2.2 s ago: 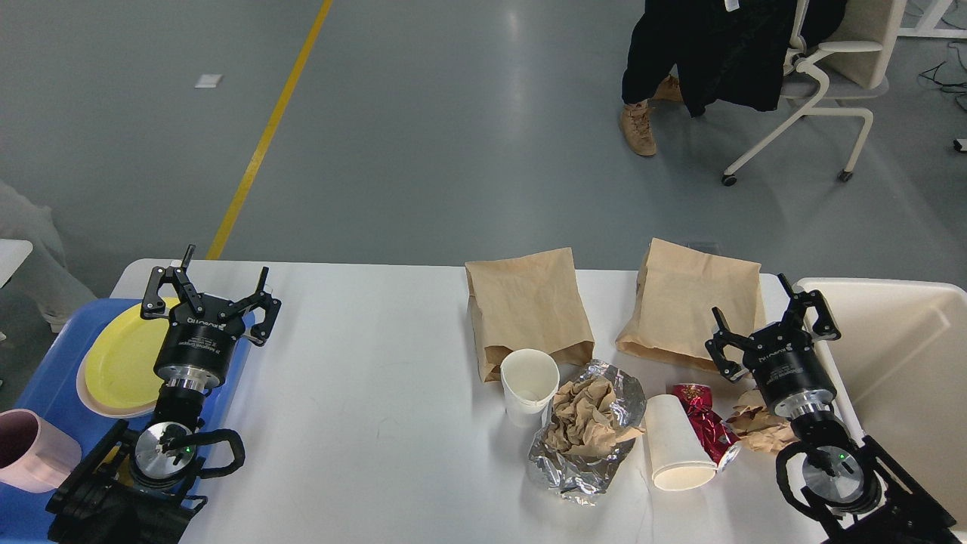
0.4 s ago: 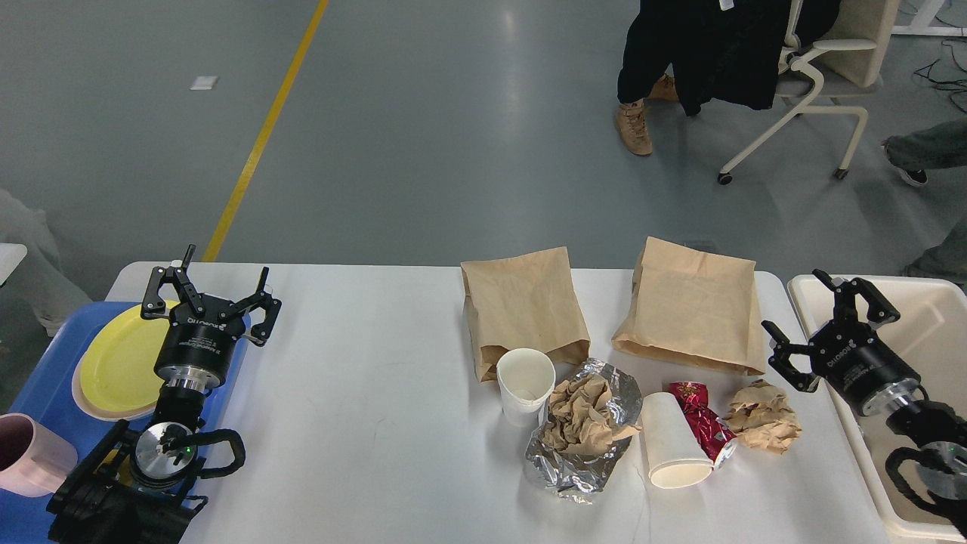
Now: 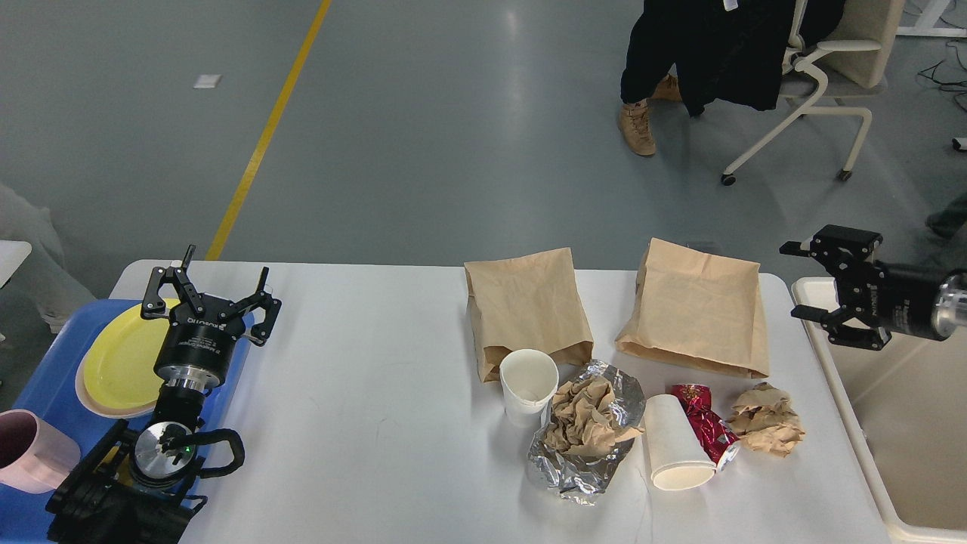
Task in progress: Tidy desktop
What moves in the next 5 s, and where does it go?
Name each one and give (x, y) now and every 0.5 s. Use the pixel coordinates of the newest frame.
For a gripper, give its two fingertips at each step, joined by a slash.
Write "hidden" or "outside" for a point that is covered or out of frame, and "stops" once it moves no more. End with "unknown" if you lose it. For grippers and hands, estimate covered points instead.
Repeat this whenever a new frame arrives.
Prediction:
brown paper bag: (697, 308) (697, 308) (697, 308) (697, 308) (697, 308) (695, 311) (691, 320) (697, 331) (700, 336) (704, 334) (722, 292)
crushed red can: (706, 425) (706, 425) (706, 425) (706, 425) (706, 425) (706, 425) (706, 425) (714, 437) stops
robot's right gripper: (775, 246)/(796, 301) (731, 264)/(809, 270) (752, 313)/(848, 282) (733, 315)/(823, 291) (655, 245)/(722, 243) (634, 271)/(692, 269) (626, 318)/(681, 322) (651, 337)/(685, 339) (665, 352)/(665, 352) (668, 358)/(668, 358) (686, 295)/(686, 295)

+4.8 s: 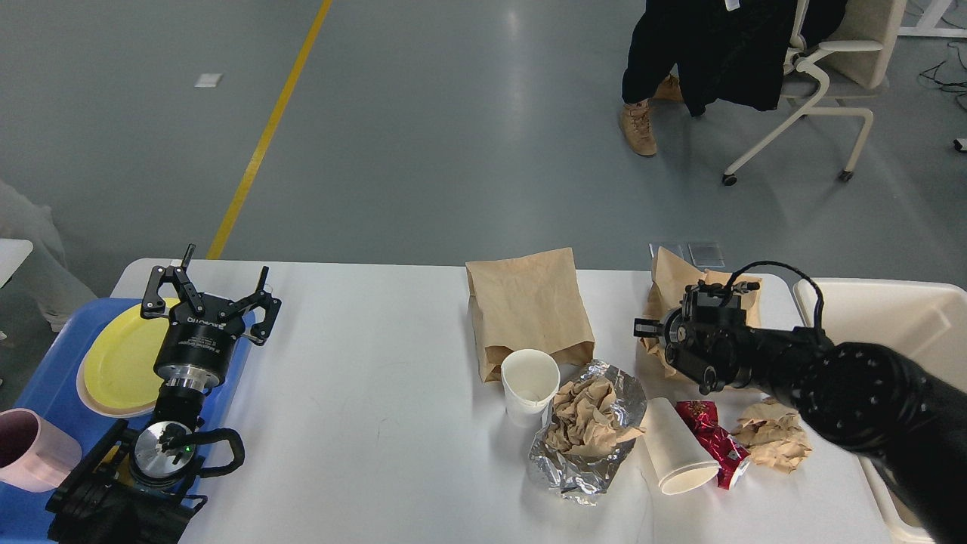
brown paper bag: (703, 314) (763, 247) (839, 290) (916, 333) (950, 396) (919, 421) (921, 433) (900, 439) (898, 453) (897, 463) (897, 465)
robot's right gripper: (670, 324)/(670, 324) (748, 242)/(748, 242) (828, 304)/(828, 304) (961, 329)/(961, 329) (961, 406)/(961, 406) (895, 445)/(895, 445) (912, 460)/(912, 460) (887, 437)/(958, 464) (895, 440)/(965, 467) (876, 427)/(948, 449) (825, 321)/(901, 319)

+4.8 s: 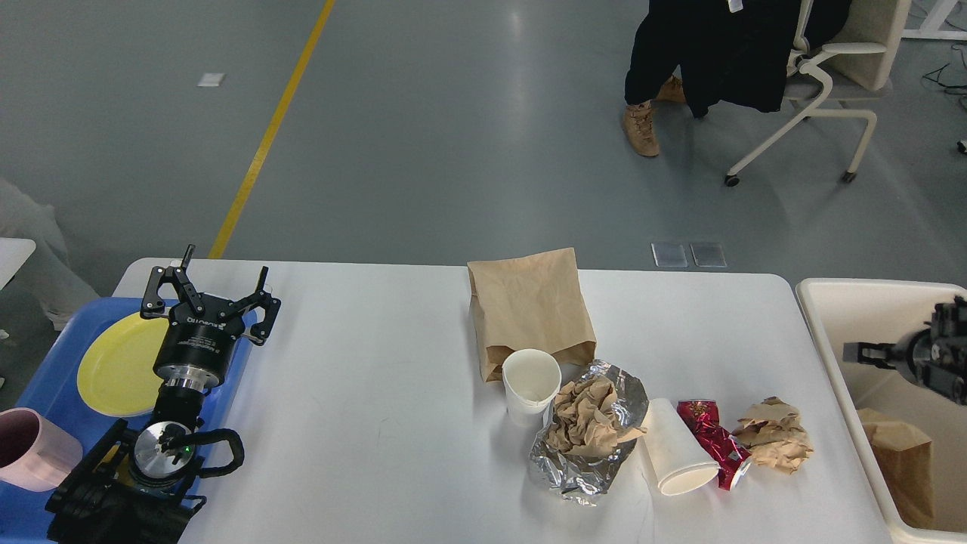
robot's right gripper: (858, 341)/(931, 347) (796, 305)/(880, 288) (777, 325)/(875, 308) (685, 240)/(771, 226) (560, 241)/(620, 228) (561, 292)/(614, 287) (554, 306)/(605, 308) (538, 335)/(583, 342) (553, 326)/(569, 328) (567, 337)/(567, 337) (576, 341)/(576, 341)

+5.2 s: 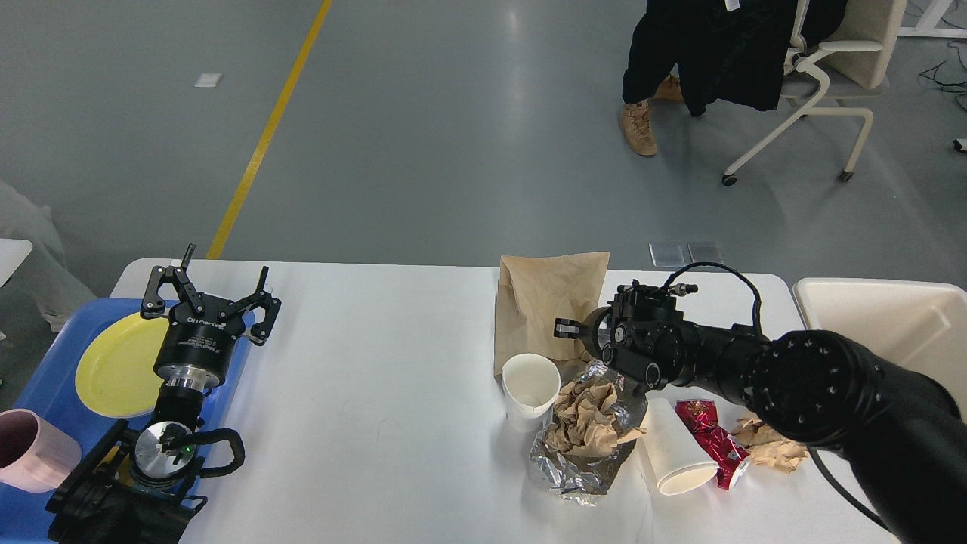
brown paper bag: (550, 313) (577, 254) (686, 265) (799, 279) (958, 334) (940, 405) (922, 445) (917, 452) (911, 443) (913, 455) (916, 468)
robot's right gripper: (579, 333)/(579, 333) (609, 261)/(609, 261) (776, 256)/(776, 256) (882, 283)/(882, 283) outside outside (946, 496)/(946, 496) (918, 491)/(918, 491) (911, 430)/outside (915, 428)/outside (930, 372)/outside

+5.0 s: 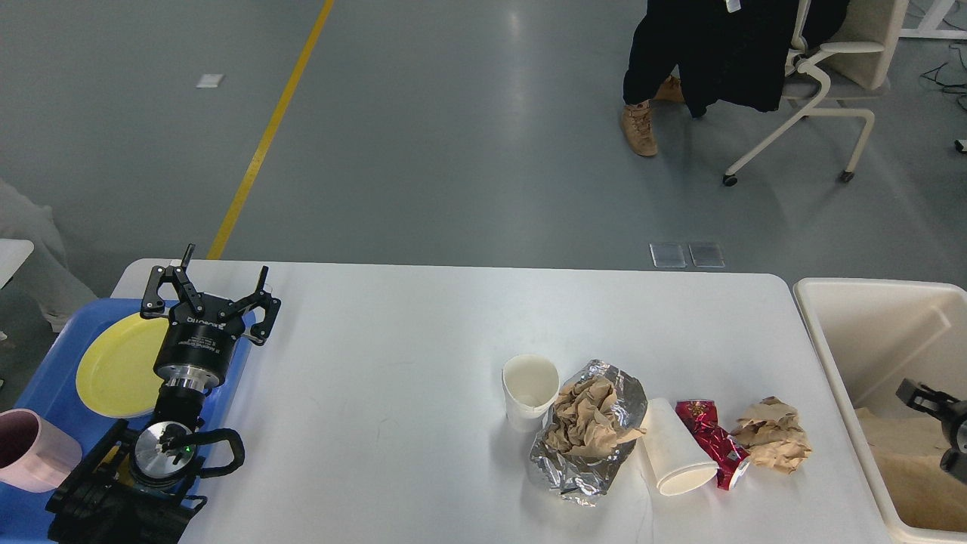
white paper cup: (530, 390) (530, 390) (530, 390) (530, 390) (530, 390) (530, 390) (530, 390) (526, 385) (537, 379) (545, 362) (664, 314)
robot's right gripper: (928, 376)/outside (857, 322)/(938, 333) (778, 305)/(873, 294) (710, 309)/(804, 293) (678, 304)/(765, 291) (544, 351)/(608, 343) (529, 374)/(588, 368) (543, 384)/(543, 384) (556, 379)/(556, 379) (555, 368)/(555, 368) (668, 328)/(668, 328)

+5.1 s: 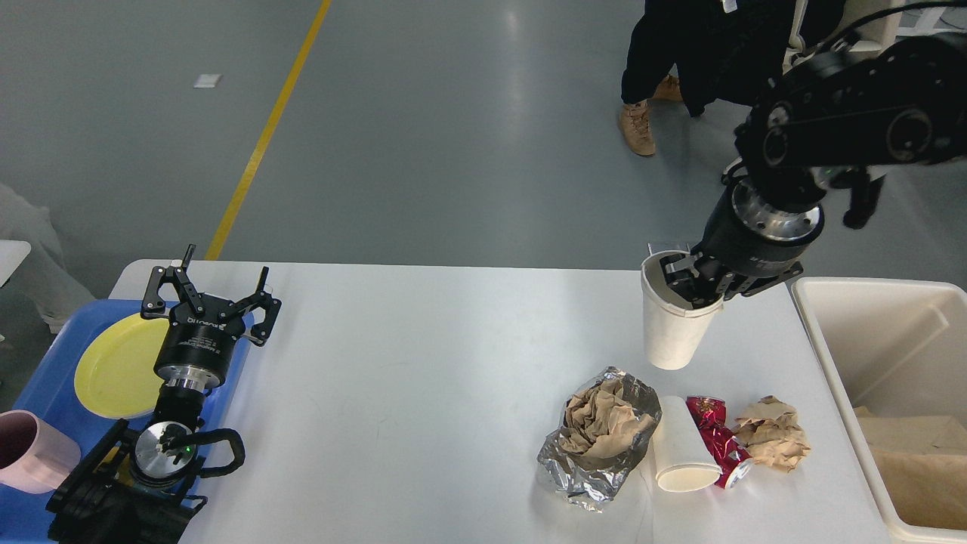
white paper cup: (678, 308) (776, 298) hidden (949, 452) (943, 467) (940, 481) (923, 465) (895, 443) hidden hidden hidden
robot's right gripper: (684, 317)/(684, 317) (797, 304)/(797, 304) outside outside outside (961, 492)/(962, 492) (935, 444)/outside (950, 389)/outside (914, 309)/outside (805, 306)/(891, 293) (709, 310)/(803, 298)

